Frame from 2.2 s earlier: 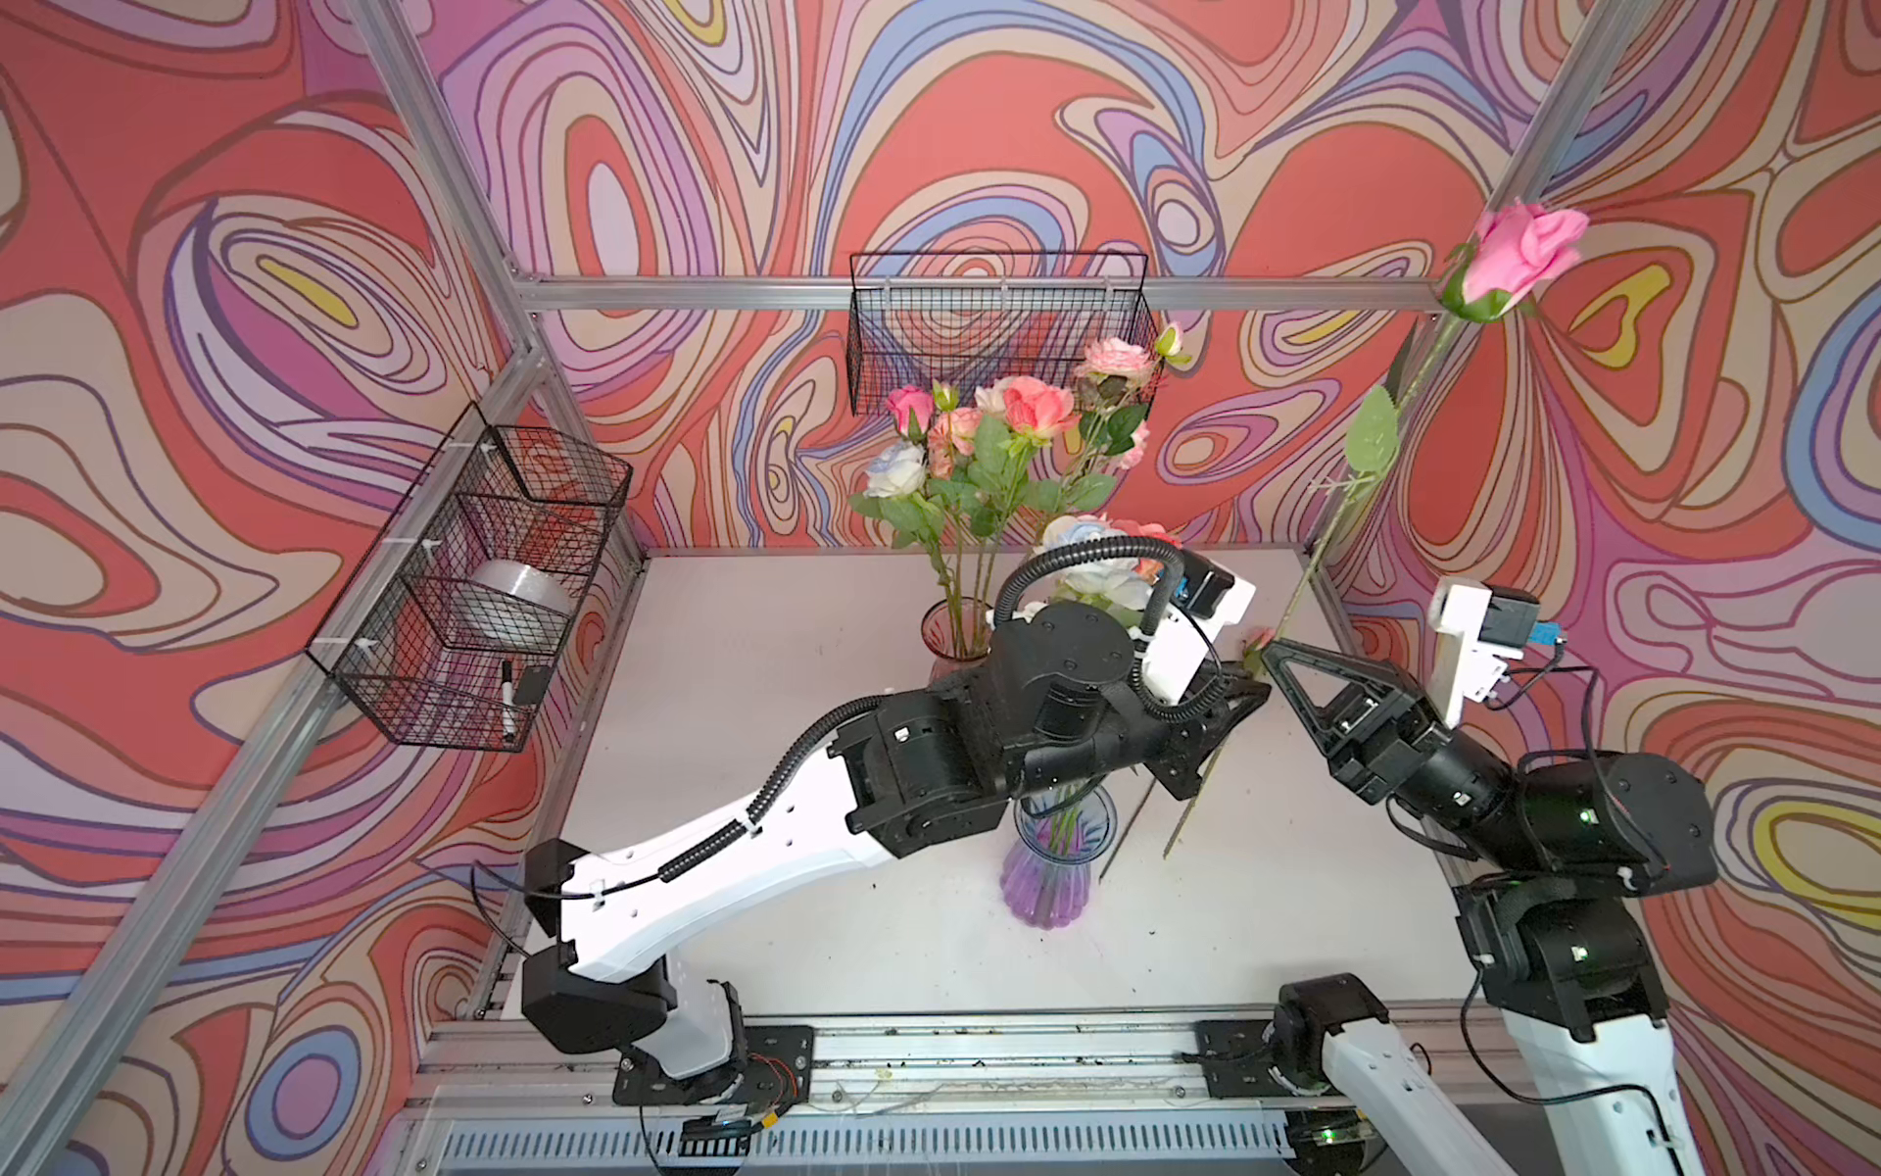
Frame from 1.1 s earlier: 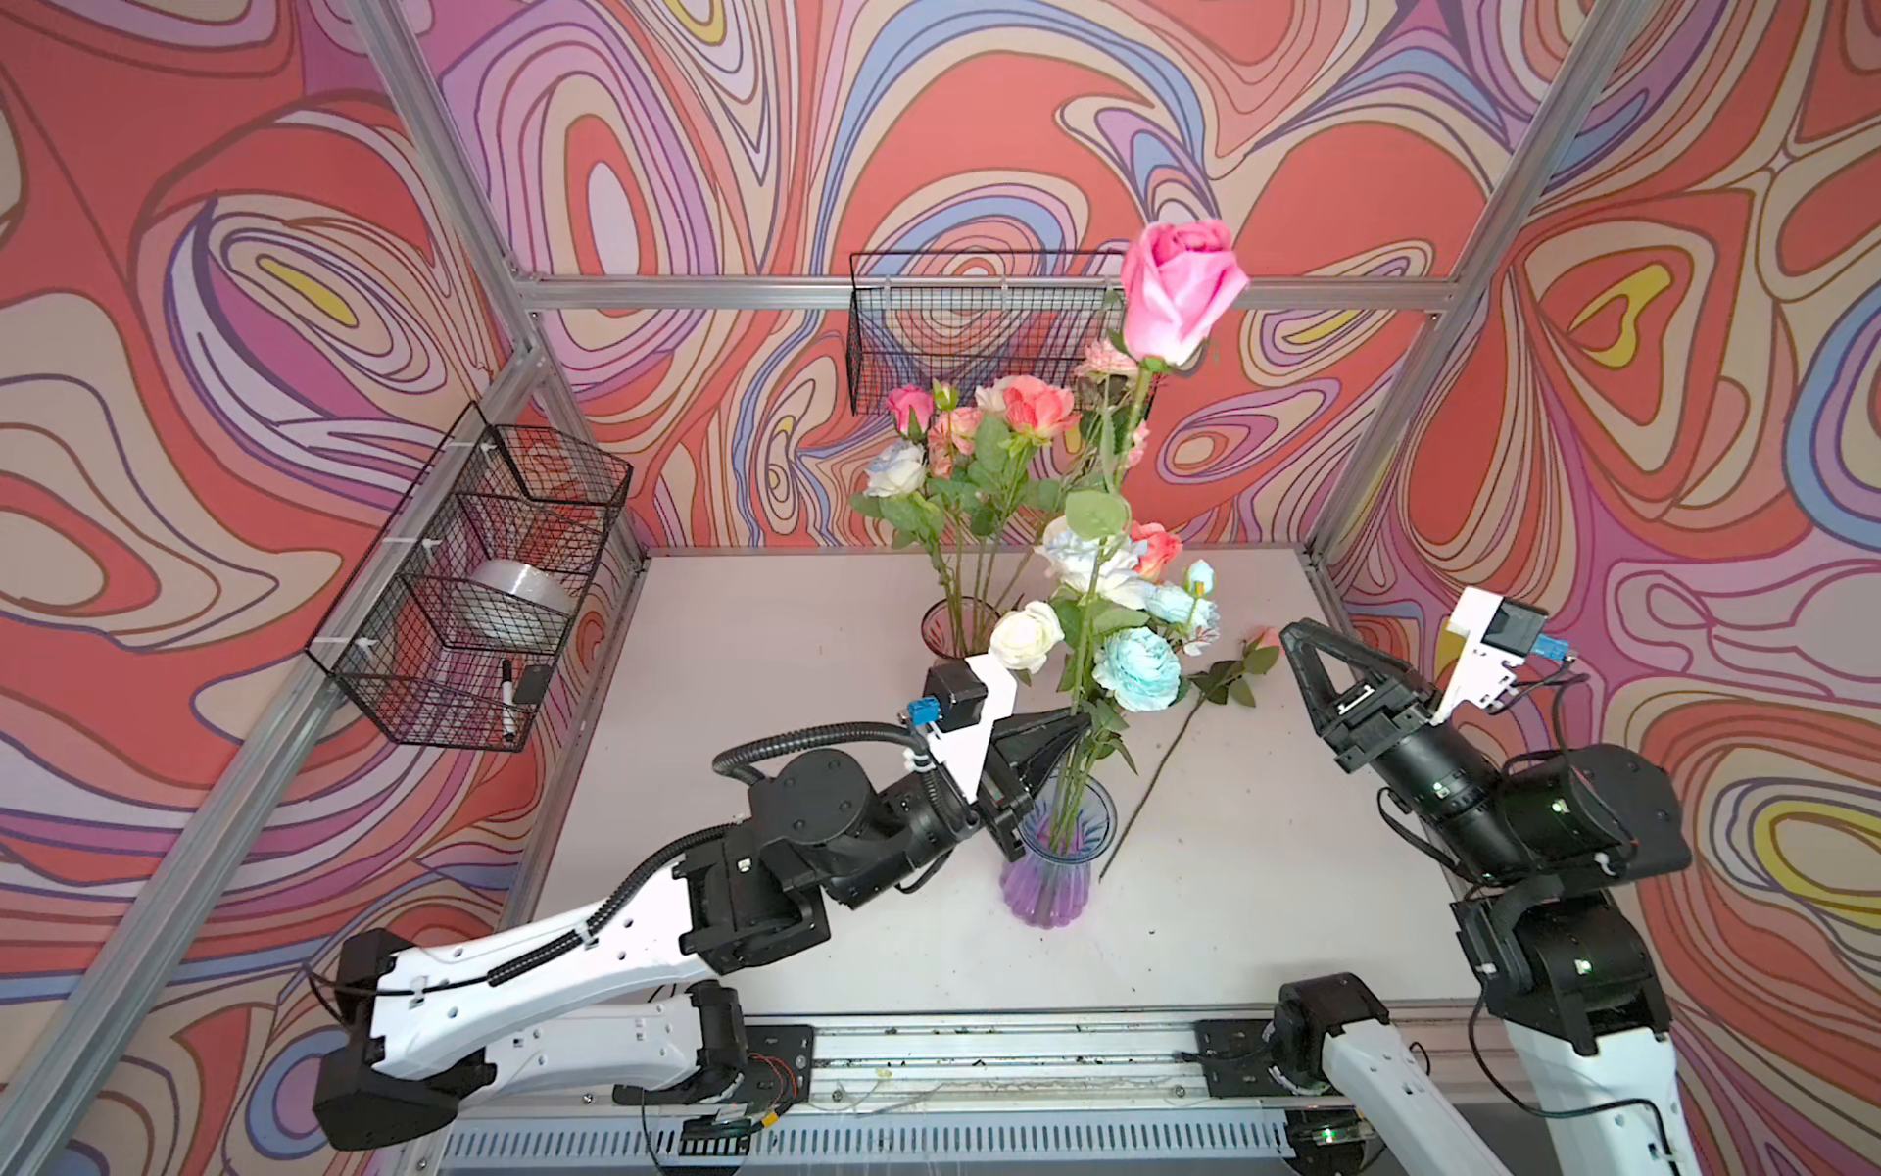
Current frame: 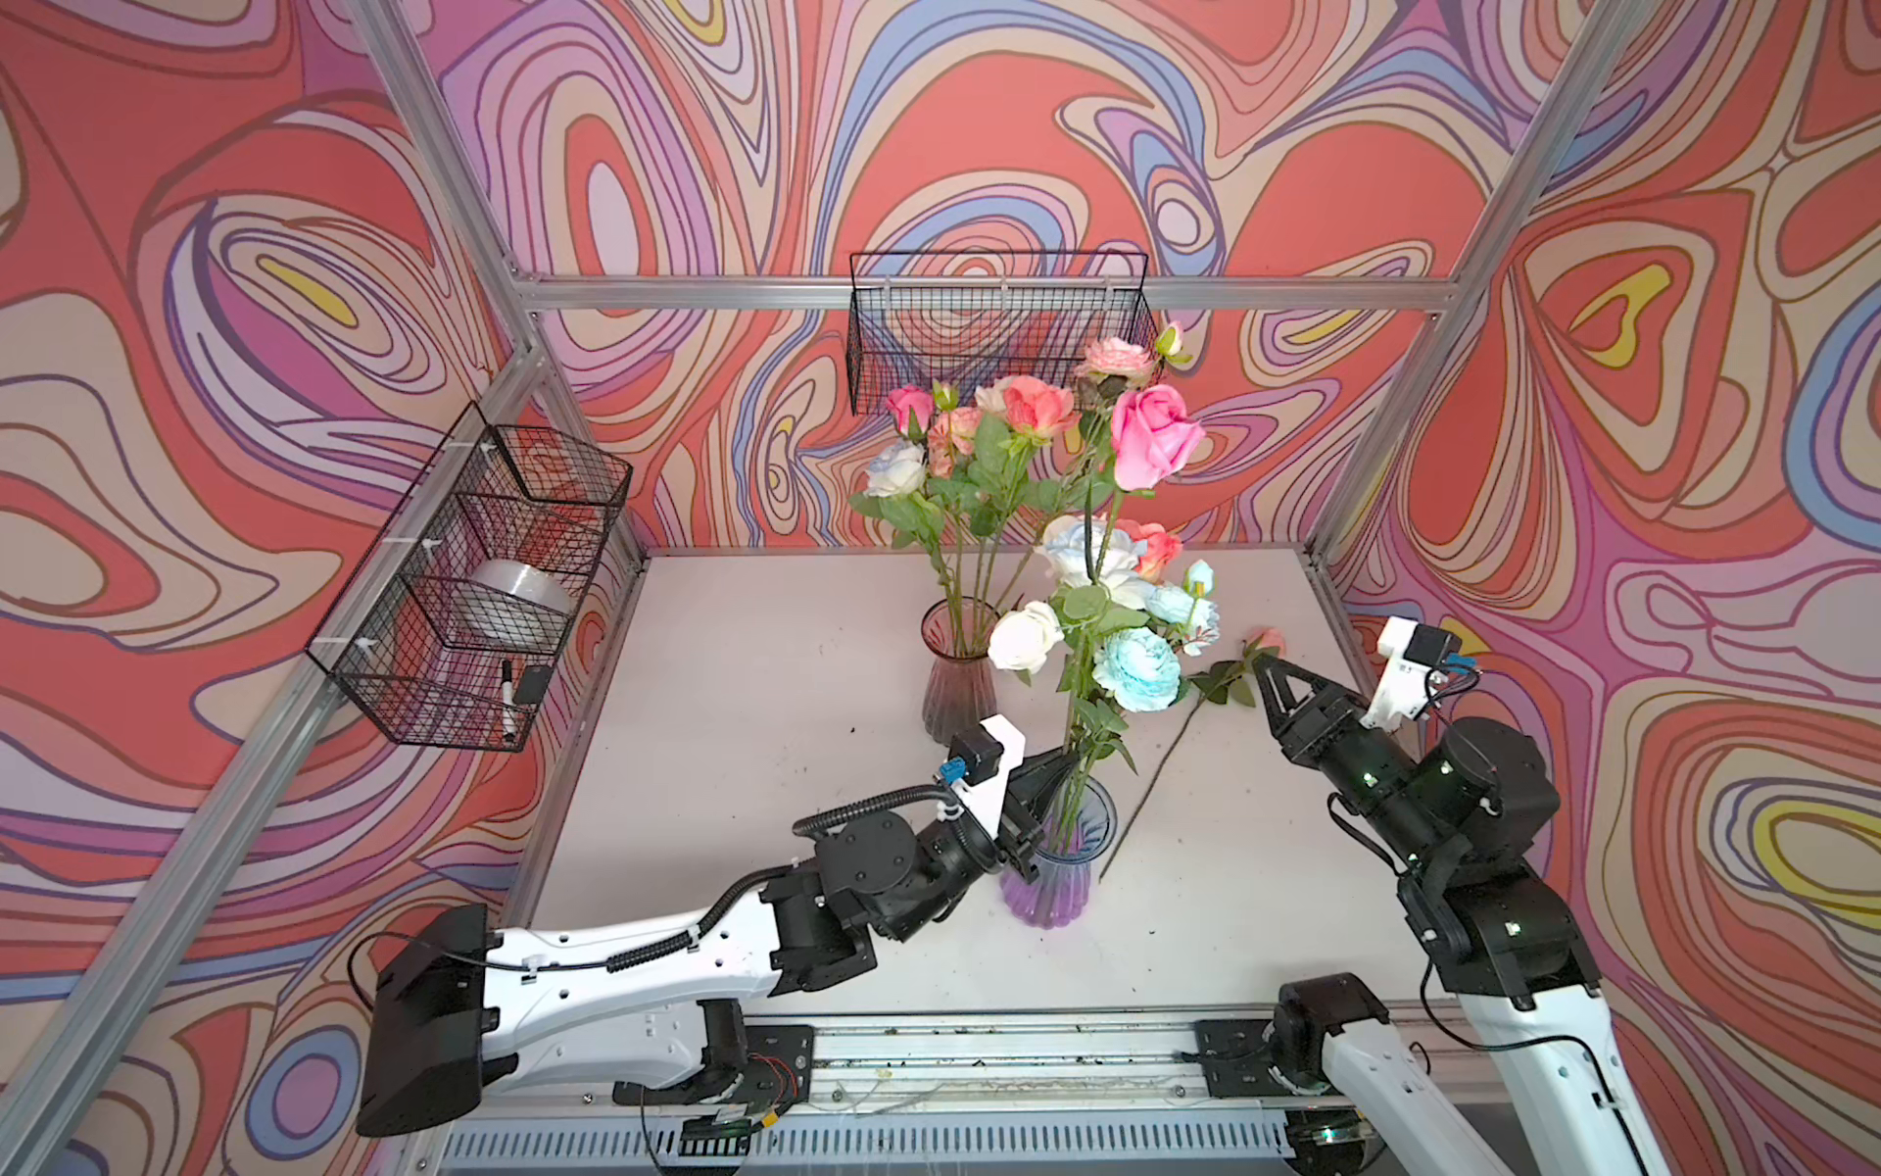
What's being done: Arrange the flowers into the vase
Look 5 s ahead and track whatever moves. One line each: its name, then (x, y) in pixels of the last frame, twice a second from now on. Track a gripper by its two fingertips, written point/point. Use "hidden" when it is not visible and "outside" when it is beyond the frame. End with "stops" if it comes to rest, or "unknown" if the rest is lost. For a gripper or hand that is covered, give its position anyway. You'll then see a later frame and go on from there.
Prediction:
hot pink rose: (1096, 594) (1049, 720) (1026, 735) (996, 744) (983, 748) (975, 735) stops
robot's left gripper: (1075, 752)/(1076, 754) (1057, 763)/(1069, 775) (1037, 765)/(1069, 793) (991, 762)/(1040, 803) (959, 766)/(1021, 815) (928, 768)/(1000, 824) (870, 781)/(943, 811) (803, 822)/(872, 819) (786, 825)/(857, 819) (787, 827)/(856, 820) (807, 811)/(878, 815)
robot's right gripper: (1258, 657)/(1271, 664) (1249, 663)/(1262, 670) (1245, 664)/(1259, 670) (1231, 663)/(1246, 671) (1227, 663)/(1244, 673) (1225, 662)/(1244, 673) (1225, 673)/(1244, 687) (1204, 718)/(1220, 731) (1199, 707)/(1218, 718) (1193, 705)/(1207, 713) (1208, 701)/(1208, 701)

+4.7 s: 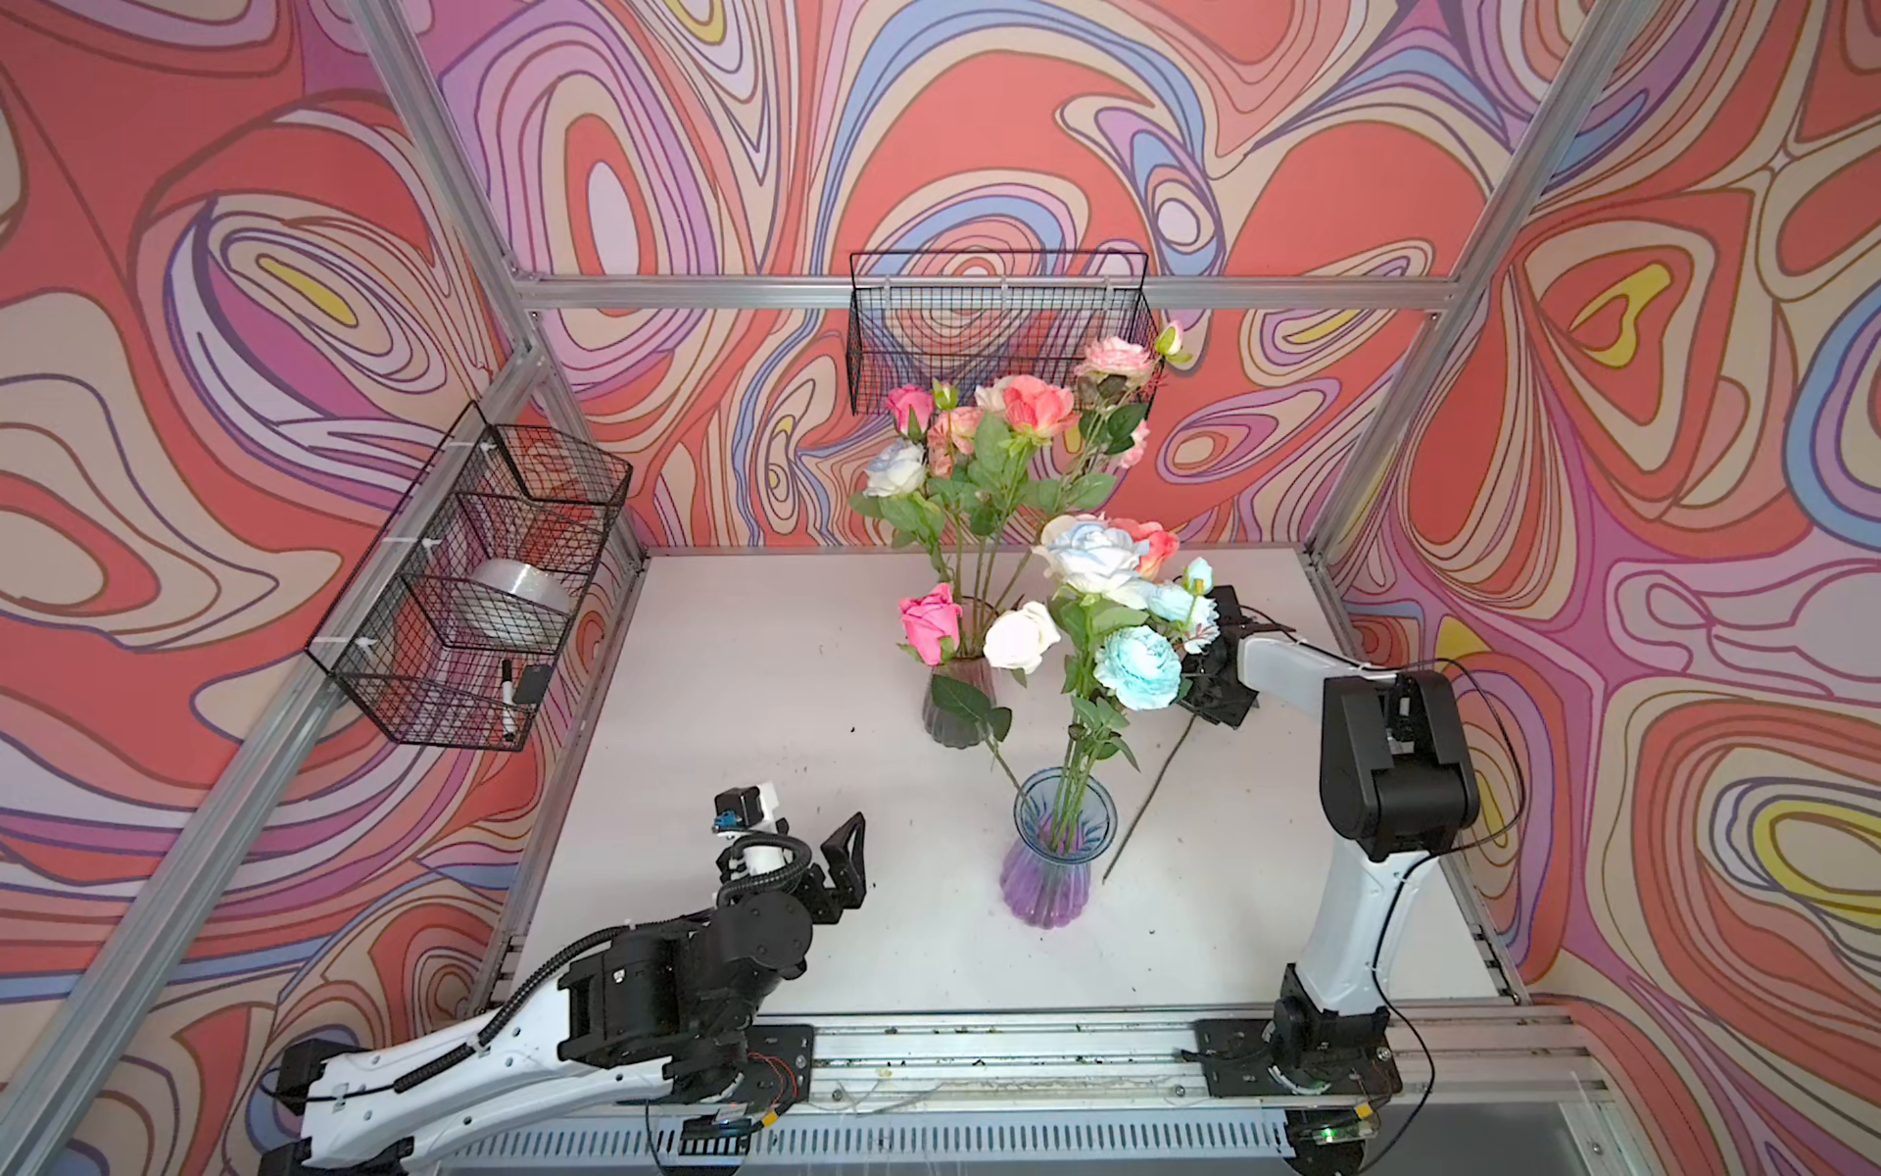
pale pink rose: (1190, 726) (1217, 706) (1284, 650) (1321, 606) (1319, 599) (1307, 604) (1301, 572) (1279, 536) (1203, 547) (1163, 622) (1125, 647)
robot's left gripper: (792, 822)/(861, 819) (836, 796)/(906, 812) (959, 770)/(1011, 811) (1102, 749)/(1149, 801) (1224, 700)/(1282, 747) (1268, 704)/(1276, 710) (1265, 700)/(1267, 702) (1228, 644)/(1230, 645) (1155, 669)/(1157, 671) (1120, 703)/(1122, 705) (1092, 727)/(1094, 729)
robot's right gripper: (1200, 707)/(1203, 709) (1222, 678)/(1222, 678) (1287, 627)/(1287, 627) (1323, 591)/(1323, 591) (1304, 603)/(1304, 603) (1297, 615)/(1297, 615) (1289, 624)/(1293, 618) (1299, 625)/(1306, 616) (1284, 604)/(1297, 610) stops

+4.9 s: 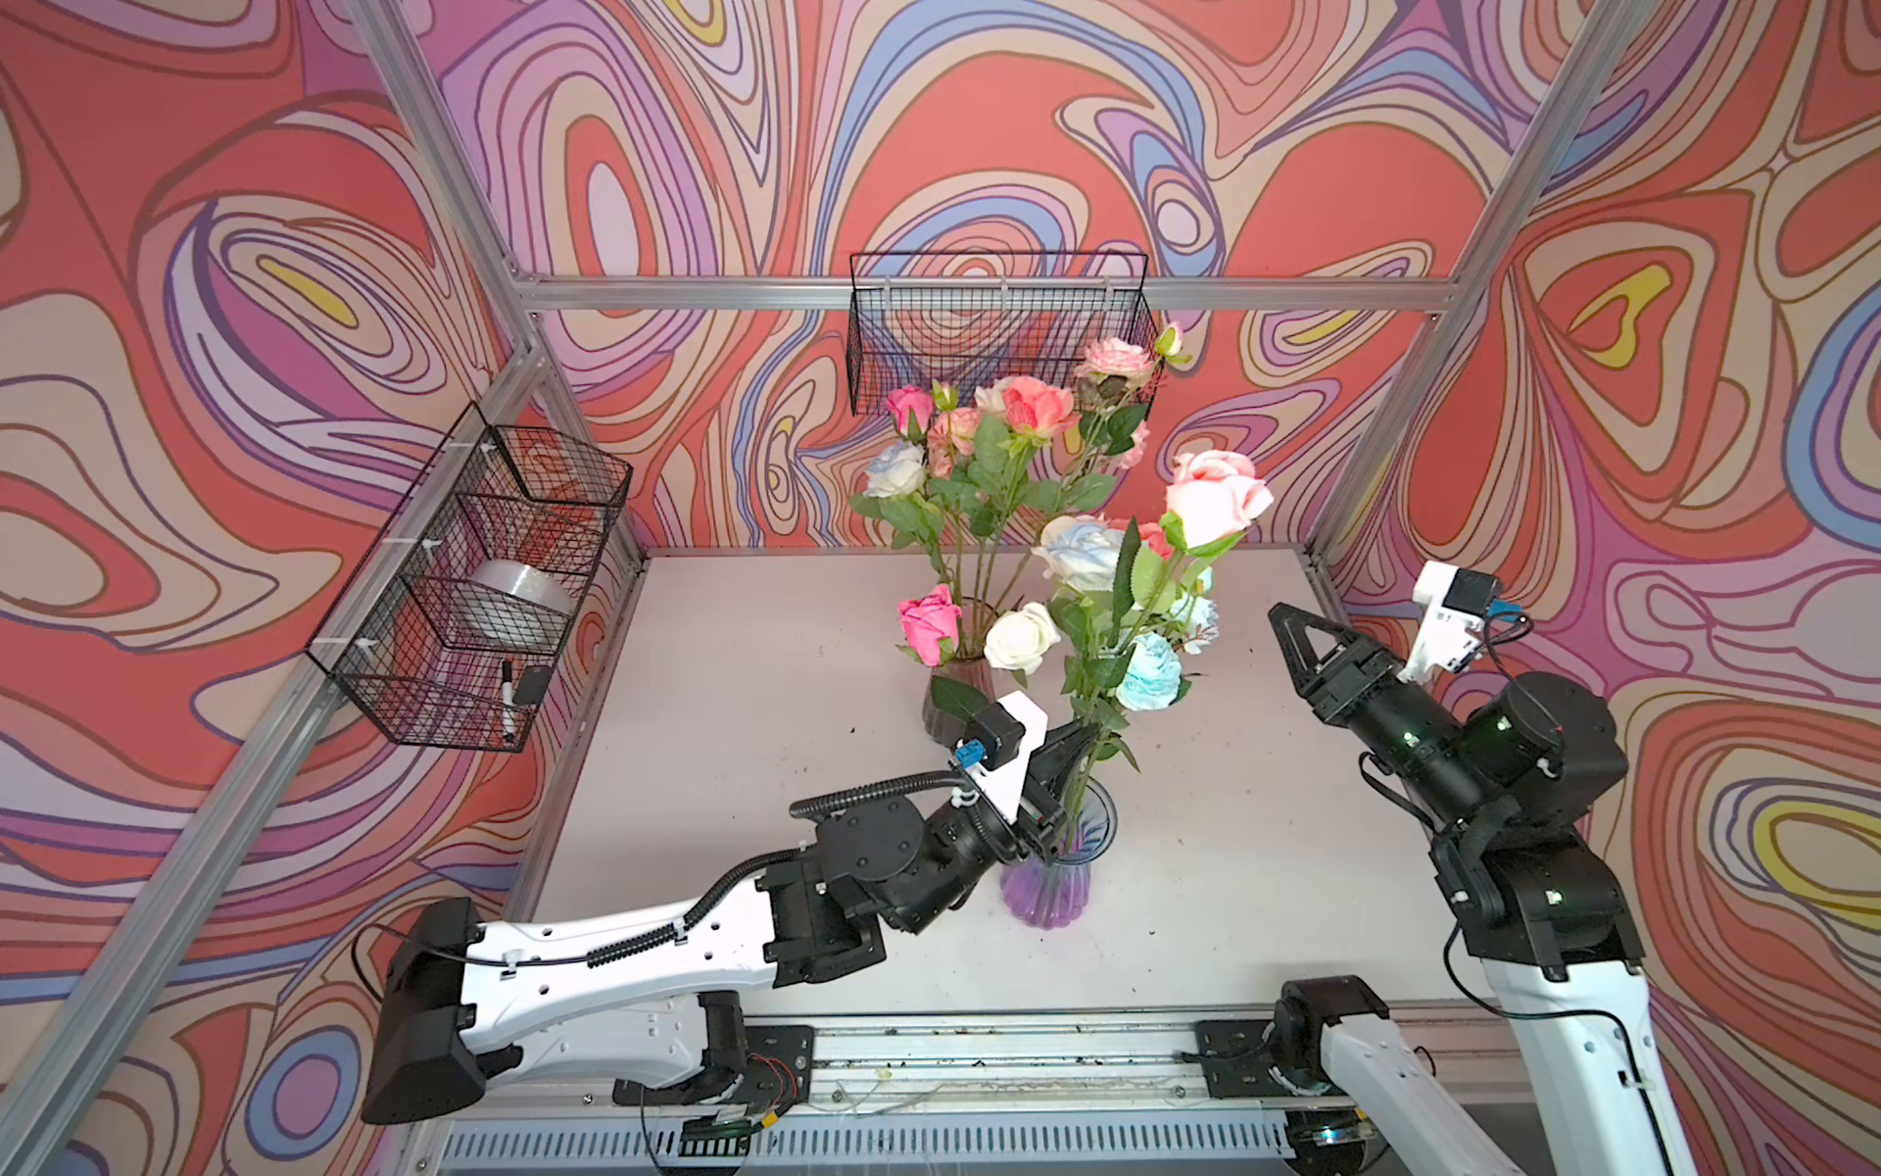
hot pink rose: (979, 726) (978, 727) (977, 728) (976, 729) (976, 729) (976, 729) (976, 729) (982, 721) (1005, 697) (1015, 688) (1002, 677)
pale pink rose: (1126, 641) (1123, 672) (1119, 704) (1117, 729) (1117, 729) (1117, 729) (1115, 729) (1110, 726) (1110, 714) (1113, 705) (1102, 692)
robot's left gripper: (1093, 724)/(1095, 725) (1084, 727)/(1086, 729) (1070, 724)/(1087, 737) (1037, 726)/(1053, 739) (966, 798)/(989, 820) (944, 877)/(989, 913) (942, 858)/(995, 897) (964, 845)/(1021, 882) (981, 844)/(1036, 880) (998, 846)/(1050, 881) (987, 819)/(1040, 854)
robot's right gripper: (1274, 607)/(1288, 614) (1267, 608)/(1282, 616) (1266, 610)/(1281, 618) (1259, 621)/(1274, 631) (1221, 715)/(1230, 724) (1136, 791)/(1145, 799) (1113, 784)/(1123, 790) (1095, 798)/(1104, 802) (1103, 793)/(1106, 794) (1115, 792)/(1116, 793) (1105, 772)/(1107, 772)

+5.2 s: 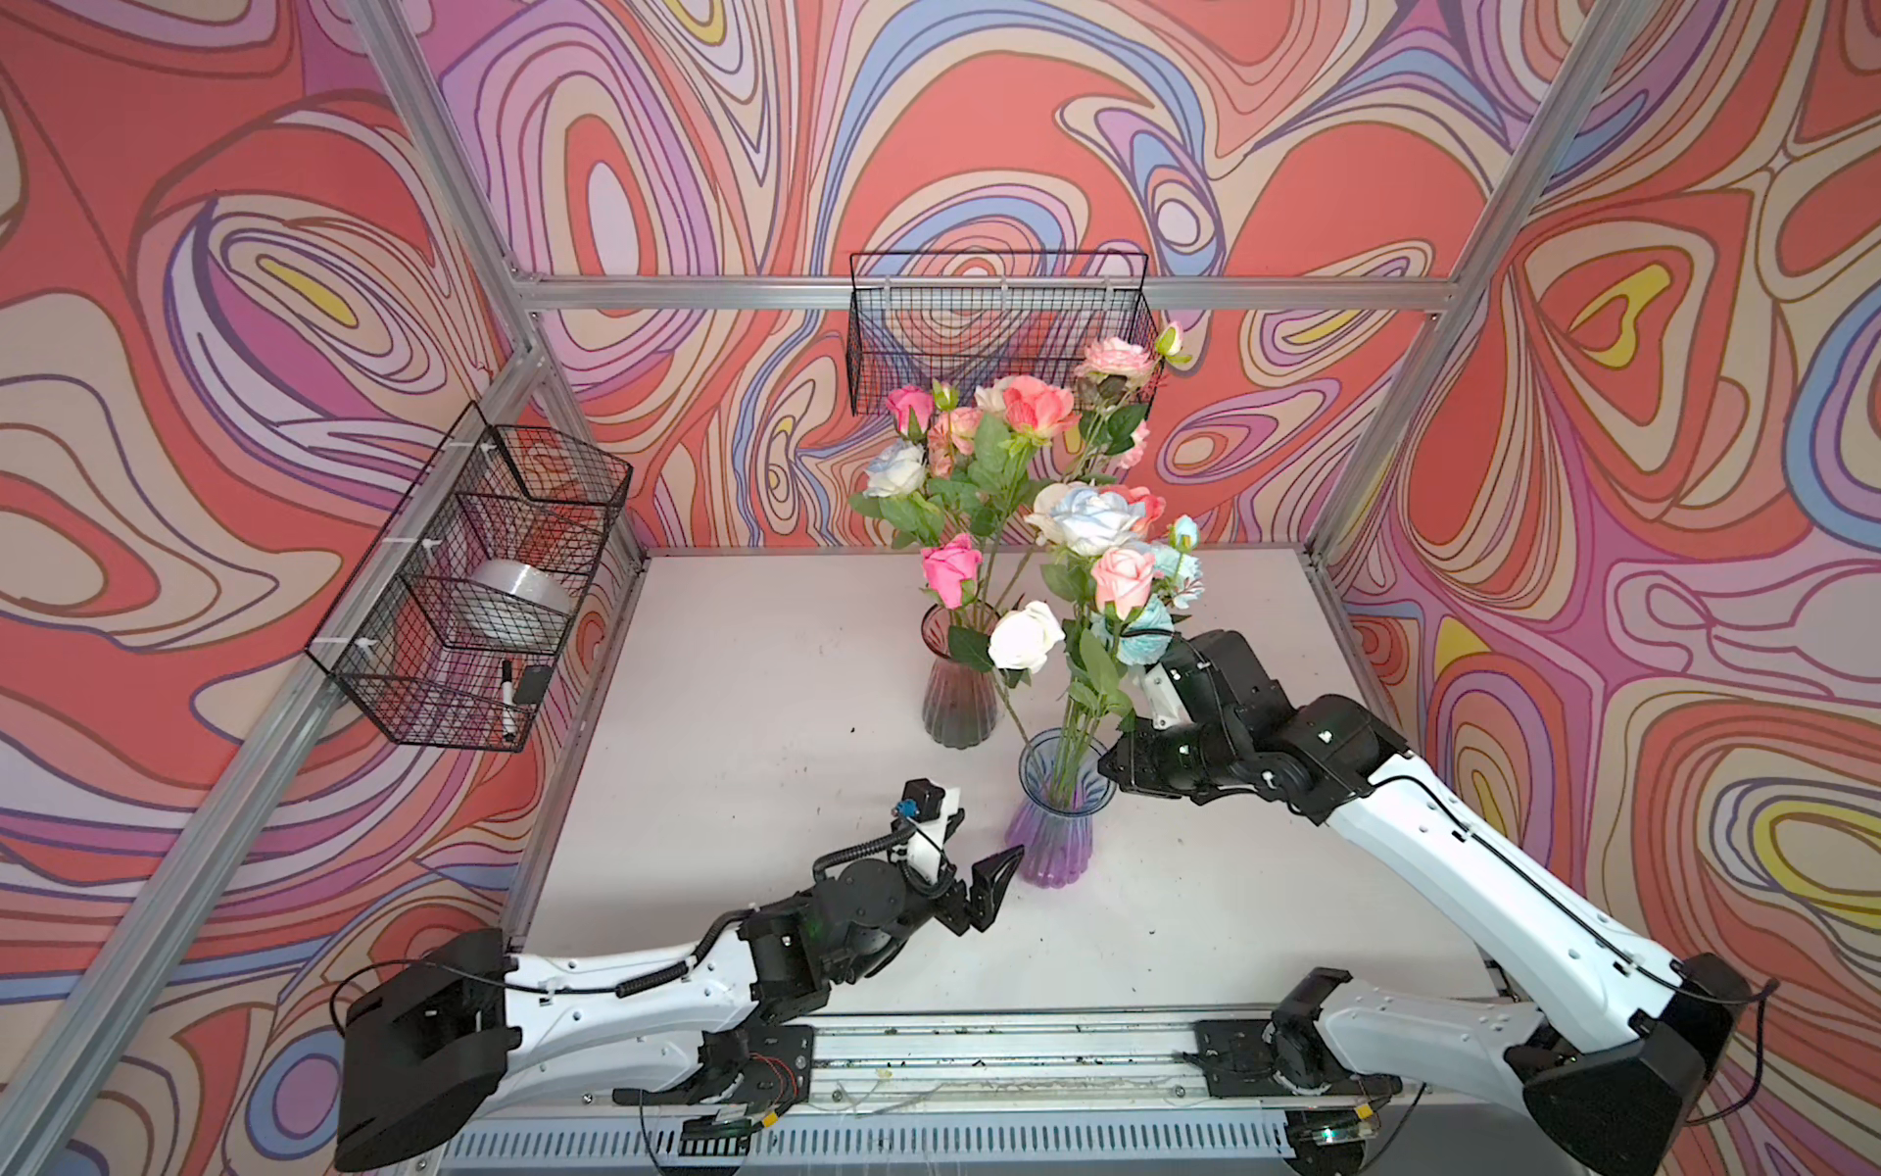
robot's left gripper: (967, 815)/(1020, 850) (941, 817)/(996, 852) (938, 821)/(994, 857) (926, 809)/(986, 847) (812, 734)/(892, 760) (751, 754)/(845, 771) (713, 736)/(795, 736) (735, 726)/(807, 731) (716, 717)/(788, 714) stops
robot's right gripper: (1103, 766)/(1105, 766) (1105, 743)/(1106, 743) (1088, 741)/(1099, 742) (1098, 732)/(1122, 735) (1160, 700)/(1221, 706) (1204, 704)/(1287, 716) (1177, 695)/(1254, 690) (1186, 694)/(1258, 696) (1189, 673)/(1257, 680) stops

